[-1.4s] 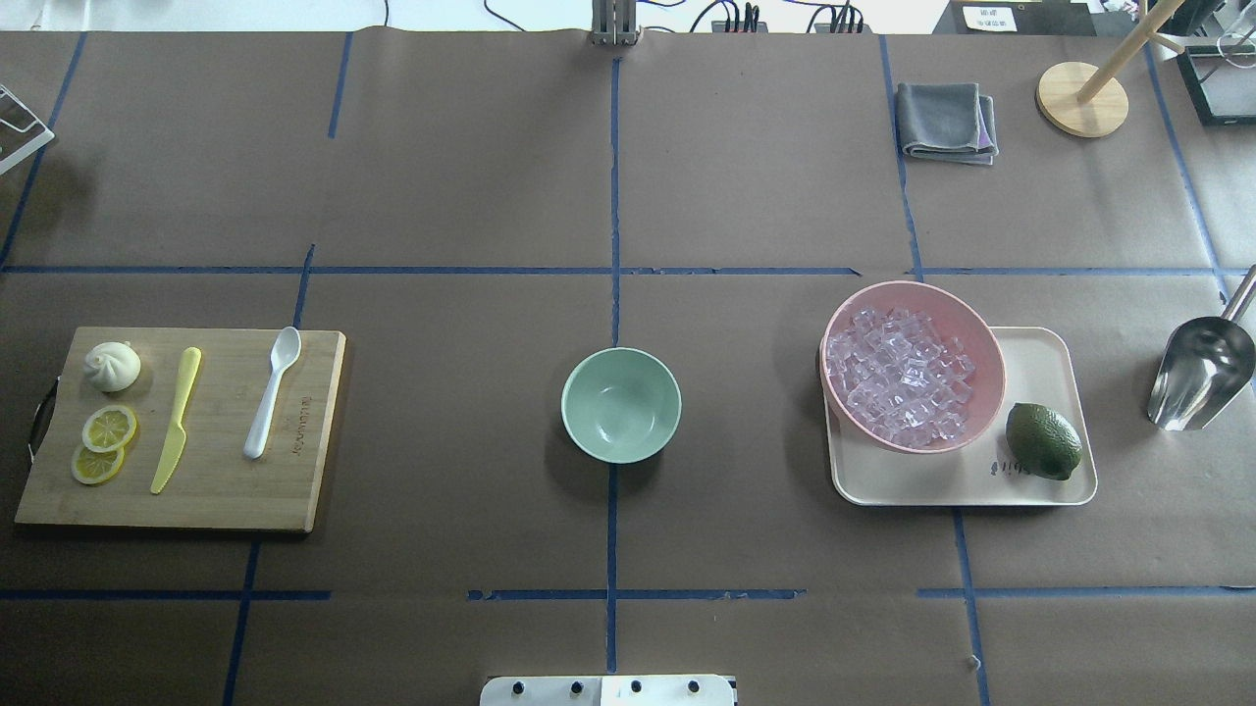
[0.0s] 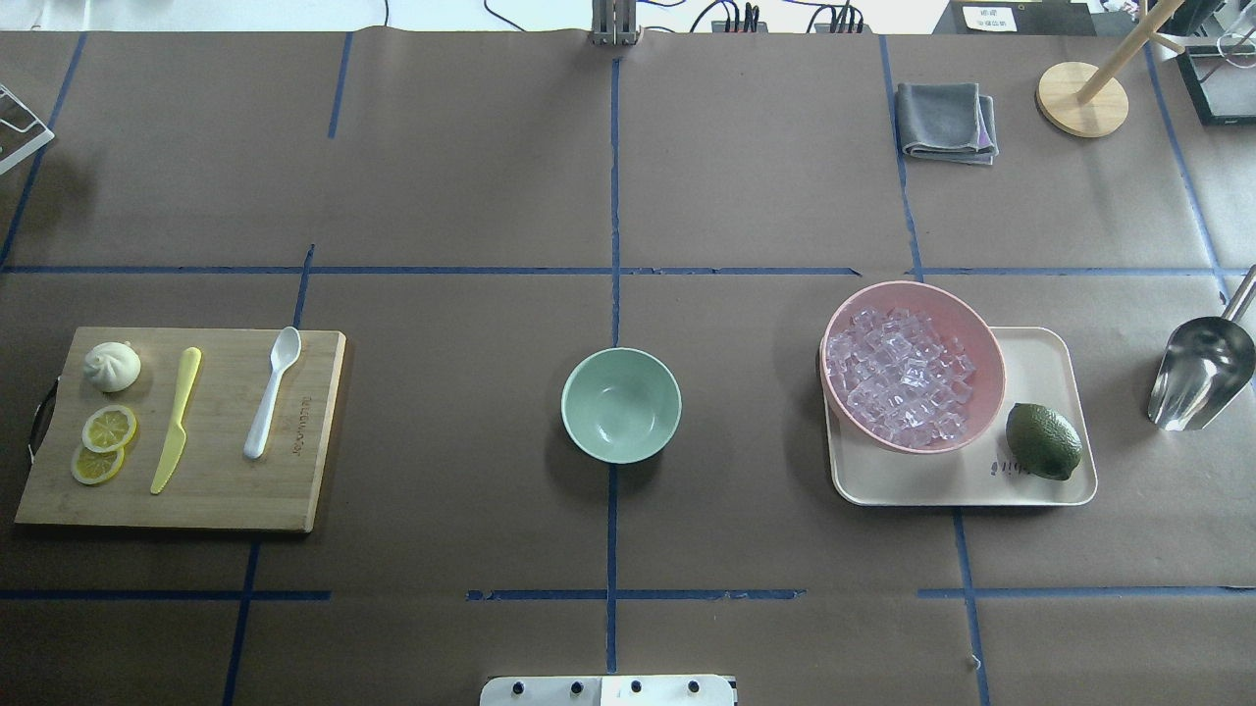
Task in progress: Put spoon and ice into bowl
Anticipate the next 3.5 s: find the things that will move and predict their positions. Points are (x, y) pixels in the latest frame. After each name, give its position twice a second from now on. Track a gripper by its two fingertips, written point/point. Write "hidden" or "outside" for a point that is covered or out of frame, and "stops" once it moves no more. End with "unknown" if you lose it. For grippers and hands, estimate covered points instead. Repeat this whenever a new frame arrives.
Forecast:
white plastic spoon: (273, 388) (273, 388) (273, 388) (273, 388) (273, 388) (272, 387) (321, 373) (410, 349)
robot's left gripper: outside outside/(44, 292) (171, 341)/(247, 348) (227, 374)/(296, 383) (236, 381)/(296, 387) (261, 384)/(277, 386) (288, 373)/(300, 373) (428, 352)/(441, 351)

